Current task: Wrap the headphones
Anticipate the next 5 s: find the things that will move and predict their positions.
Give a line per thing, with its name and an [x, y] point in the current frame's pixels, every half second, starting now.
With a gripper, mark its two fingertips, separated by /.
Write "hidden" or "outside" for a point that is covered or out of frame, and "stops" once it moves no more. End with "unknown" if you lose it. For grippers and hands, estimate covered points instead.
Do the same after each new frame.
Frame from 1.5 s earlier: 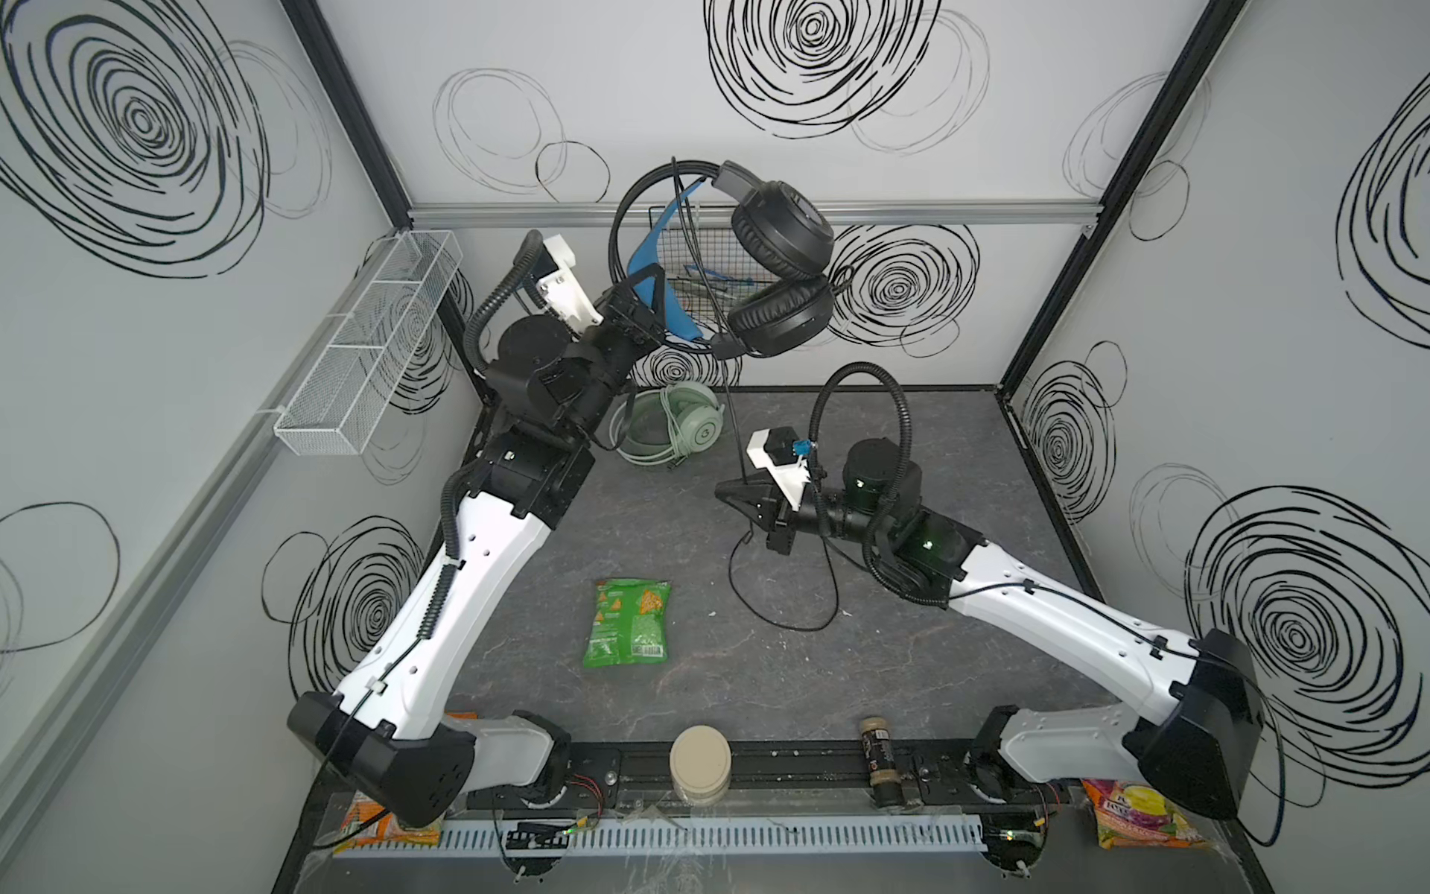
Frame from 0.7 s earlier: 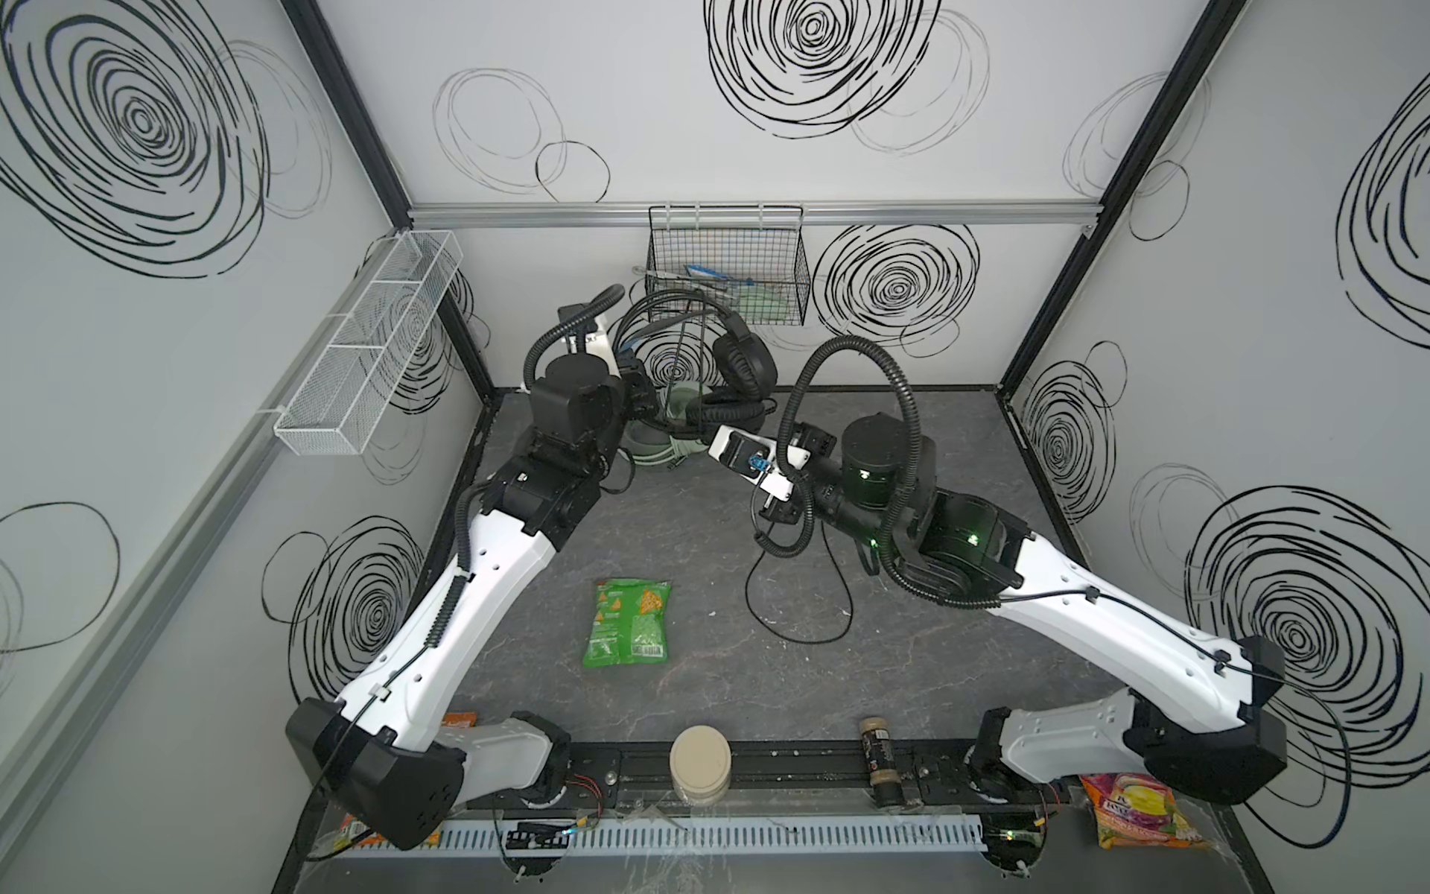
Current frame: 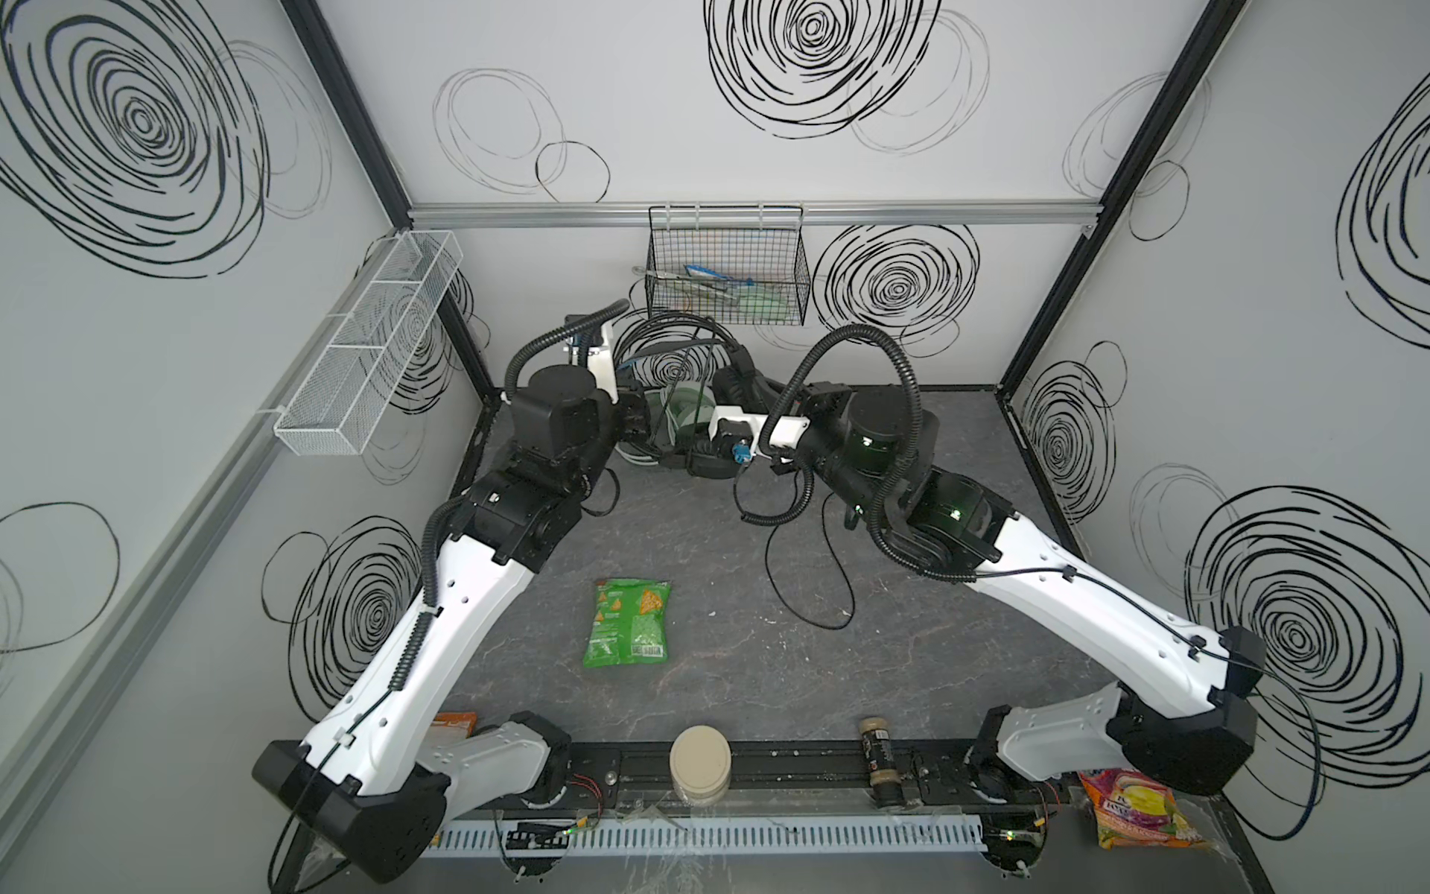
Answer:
black and blue headphones: [695, 396] [712, 427] [729, 457] [749, 482] [769, 482] [783, 455] [783, 417] [775, 377] [763, 358] [755, 337] [754, 302]
robot's left gripper: [625, 371]/[629, 371] [652, 392]/[656, 393] [663, 424]/[667, 425] [701, 435]/[704, 436] [726, 420]/[728, 422] [733, 382]/[734, 383] [729, 346]/[730, 347] [717, 320]/[718, 320] [712, 305]/[712, 305] [706, 290]/[705, 290] [703, 279]/[703, 278]
robot's right gripper: [762, 380]/[763, 378] [779, 361]/[780, 356] [829, 336]/[831, 332] [862, 318]/[867, 312] [888, 322]/[895, 316] [863, 350]/[869, 346] [795, 399]/[797, 397] [772, 435]/[773, 434] [756, 450]/[758, 447] [747, 461]/[748, 459] [741, 484]/[742, 483]

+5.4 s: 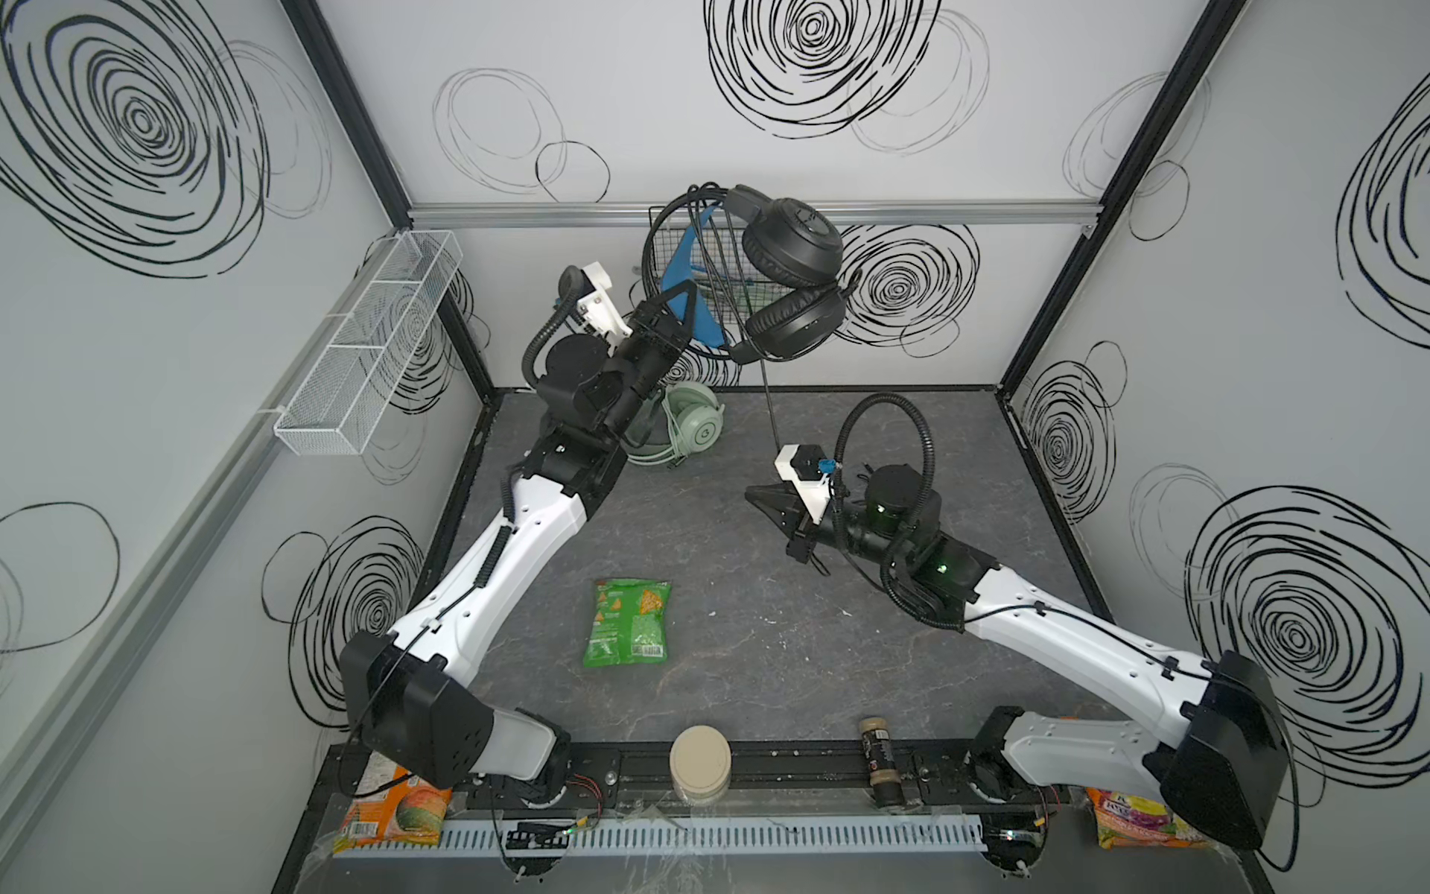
black and blue headphones: [748, 275] [737, 343] [727, 407] [726, 465] [732, 524] [755, 514] [788, 510] [796, 461] [796, 401] [779, 360] [762, 328]
robot's left gripper: [690, 285]/[691, 283] [677, 340]/[680, 338] [666, 374]/[670, 374] [690, 413]/[693, 415] [694, 469]/[697, 471] [716, 454]/[718, 455] [756, 453]/[757, 455] [747, 394]/[748, 396] [738, 336]/[738, 337] [720, 307]/[720, 308] [704, 285]/[703, 285]
robot's right gripper: [746, 496]/[746, 495] [725, 518]/[725, 516] [753, 482]/[754, 480] [784, 432]/[786, 428] [810, 399]/[813, 393] [850, 388]/[852, 385] [861, 377]/[868, 371] [844, 386]/[849, 382] [811, 418]/[815, 415] [803, 436]/[805, 434] [793, 455]/[794, 453]

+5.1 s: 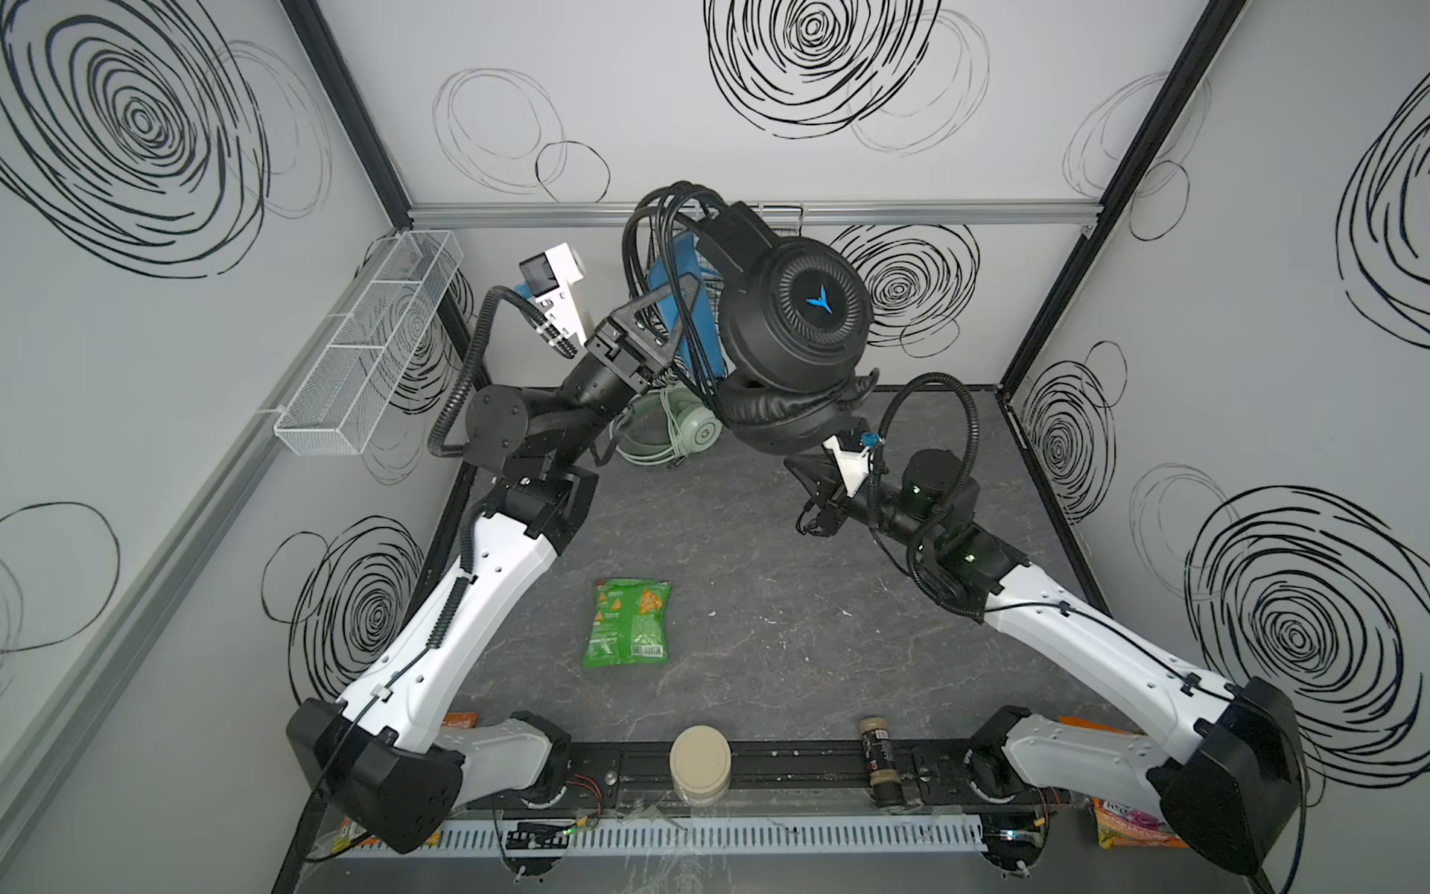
black and blue headphones: [757, 320] [747, 336] [737, 352] [735, 417] [735, 468] [739, 499] [742, 503] [747, 500] [764, 485] [790, 486] [805, 489]
robot's left gripper: [693, 278]/[693, 278] [659, 289]/[661, 287] [665, 343]/[668, 342] [686, 395]/[690, 395] [703, 436]/[706, 437] [703, 444]/[706, 445] [695, 461]/[698, 462] [700, 461]/[703, 462] [719, 443]/[722, 444] [744, 444]/[747, 446] [758, 460]/[760, 461]
robot's right gripper: [785, 462]/[786, 461] [755, 521]/[756, 519] [722, 545]/[723, 543] [714, 487]/[714, 485] [723, 486]/[724, 484] [726, 466]/[726, 463] [749, 435]/[749, 433] [776, 403]/[778, 396] [810, 383]/[816, 374] [837, 384]/[844, 375] [853, 367]/[862, 358]

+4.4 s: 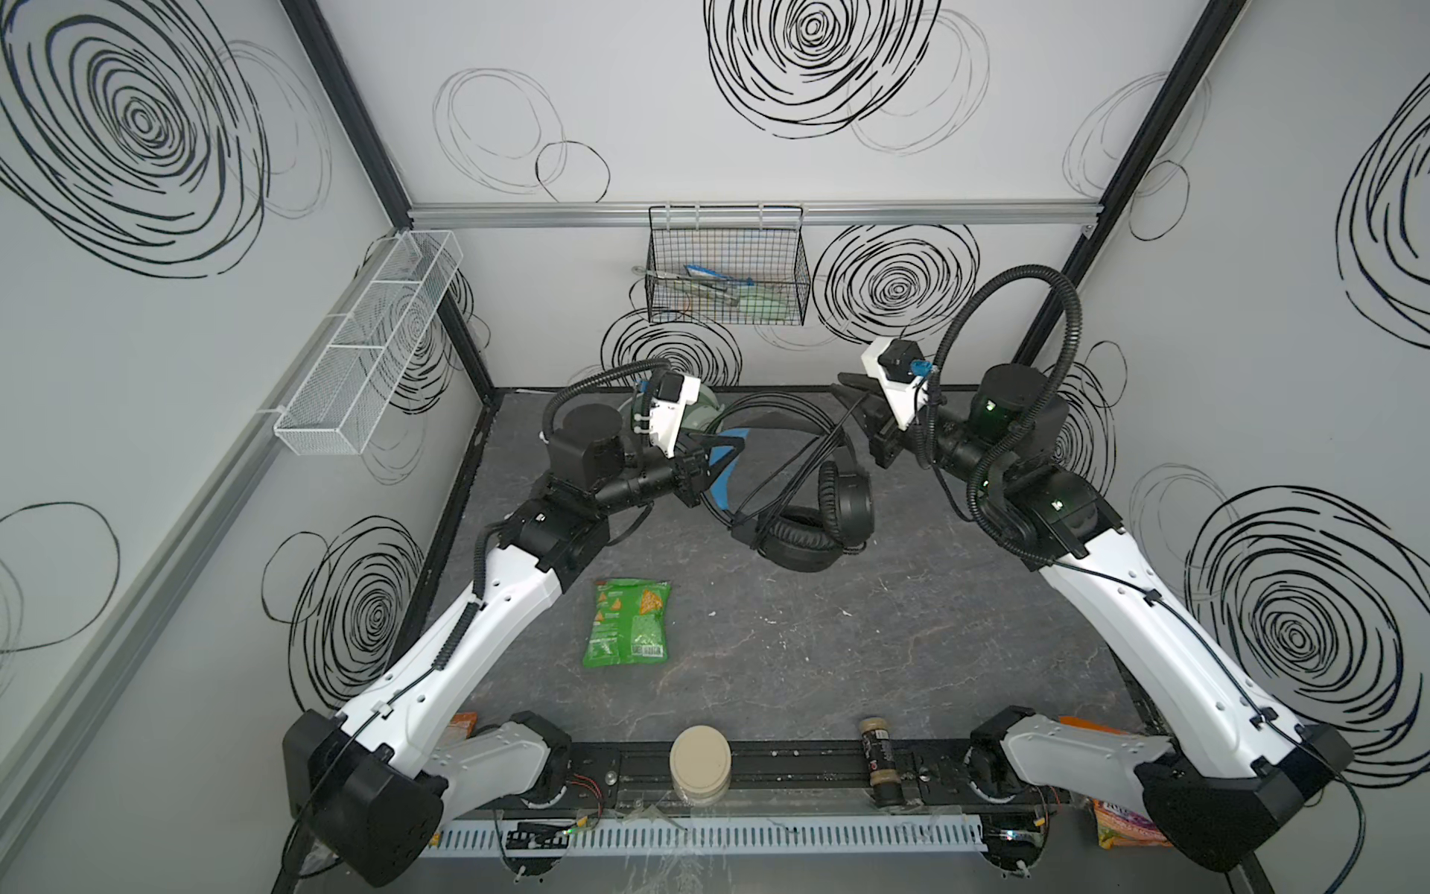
black and blue headphones: [786, 485] [802, 489] [817, 492] [832, 482] [845, 445] [845, 427] [831, 446] [820, 471] [819, 511] [810, 542] [807, 507]
robot's left gripper: [741, 444]/[743, 445] [757, 458]/[758, 460] [763, 450]/[764, 451] [778, 435]/[779, 436] [793, 418]/[795, 417] [784, 399]/[785, 398] [776, 433]/[777, 432] [769, 475]/[771, 473] [769, 511]/[771, 509] [760, 539]/[763, 538] [761, 511]/[763, 509]
robot's right gripper: [836, 383]/[844, 375] [853, 368]/[864, 357] [862, 367]/[872, 358] [858, 379]/[868, 368] [855, 396]/[863, 389] [849, 446]/[851, 445] [867, 473]/[872, 473] [895, 516]/[907, 517] [918, 485]/[954, 486] stops

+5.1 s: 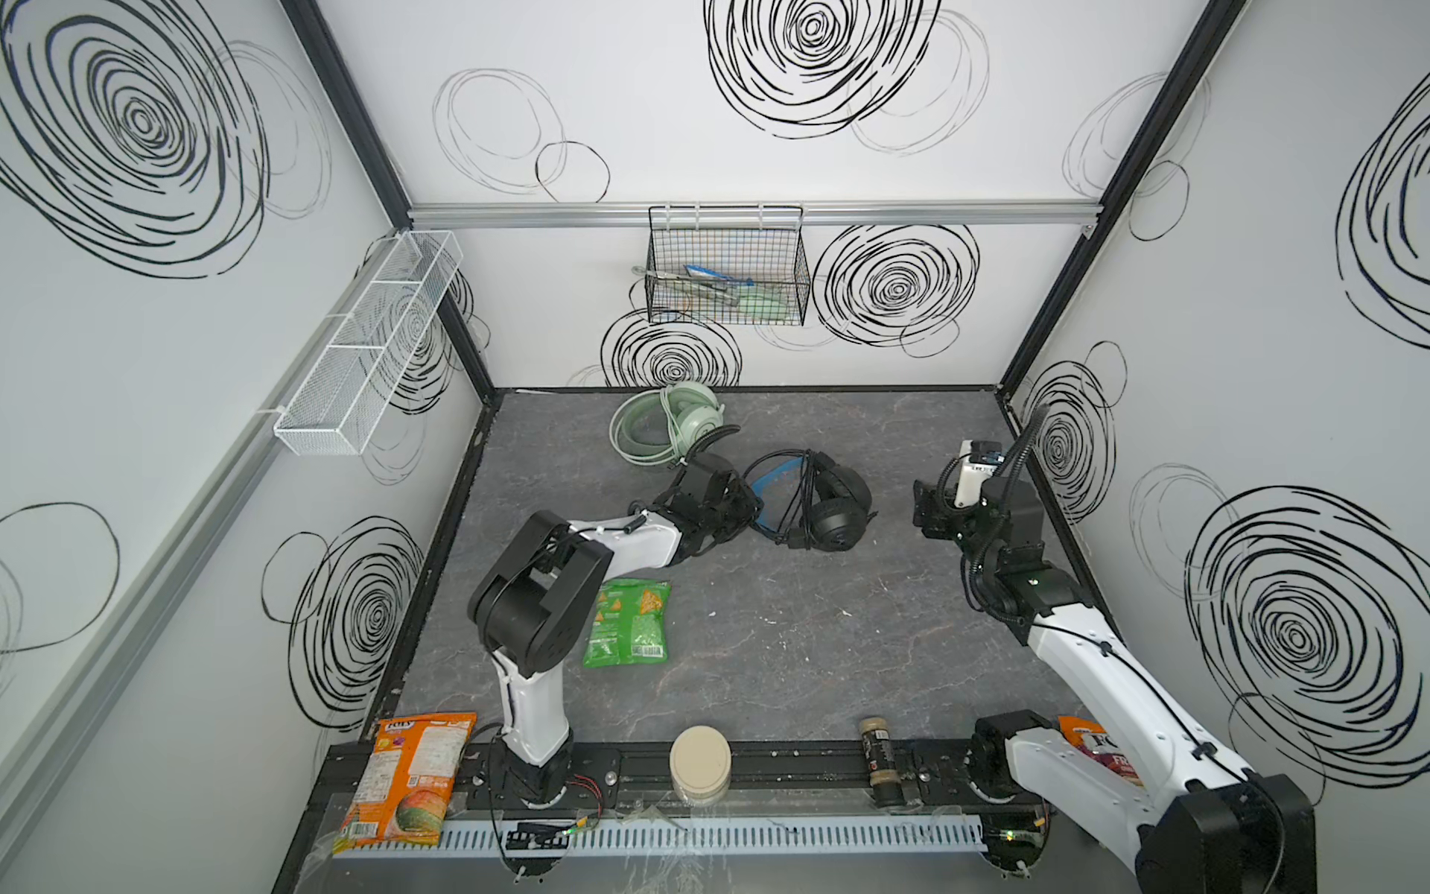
black and blue headphones: [807, 501] [801, 472] [794, 444] [789, 438] stops
robot's left gripper: [763, 505]/[764, 503] [760, 474]/[762, 472] [752, 457]/[754, 455] [750, 454]/[761, 437] [742, 466]/[765, 431] [742, 487]/[766, 453] [734, 485]/[768, 462] [617, 465]/[669, 460] [523, 507]/[575, 489] [541, 508]/[595, 497] [546, 515]/[600, 507]
robot's right gripper: [917, 482]/[955, 485] [907, 487]/[945, 488] [908, 481]/[945, 482] [908, 476]/[946, 476] [909, 468]/[947, 469] [904, 457]/[961, 458] [948, 447]/[1004, 466] [952, 492]/[1001, 514] [954, 491]/[1005, 508] [932, 500]/[984, 510] [930, 505]/[982, 512]

